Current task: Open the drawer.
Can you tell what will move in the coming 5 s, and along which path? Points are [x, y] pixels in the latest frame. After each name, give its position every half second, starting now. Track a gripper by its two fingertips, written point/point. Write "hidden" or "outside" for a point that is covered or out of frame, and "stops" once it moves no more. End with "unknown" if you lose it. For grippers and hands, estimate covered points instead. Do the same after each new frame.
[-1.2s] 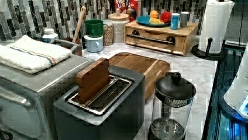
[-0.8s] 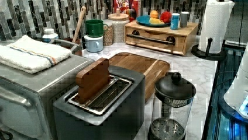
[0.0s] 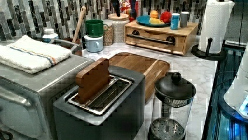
wooden drawer with black handle: [159, 36] [159, 36] [159, 36] [159, 36] [159, 36] [159, 36] [159, 36] [159, 36] [159, 36] [159, 36] [155, 39]
black robot gripper: [118, 16]/[134, 14] [126, 19]/[138, 16] [135, 21]/[145, 17] [143, 26]/[151, 20] [146, 34]/[154, 27] [146, 39]/[153, 33] [145, 41]/[152, 34] [143, 42]/[151, 35] [142, 44]/[151, 37] [139, 46]/[149, 39] [133, 50]/[144, 42]

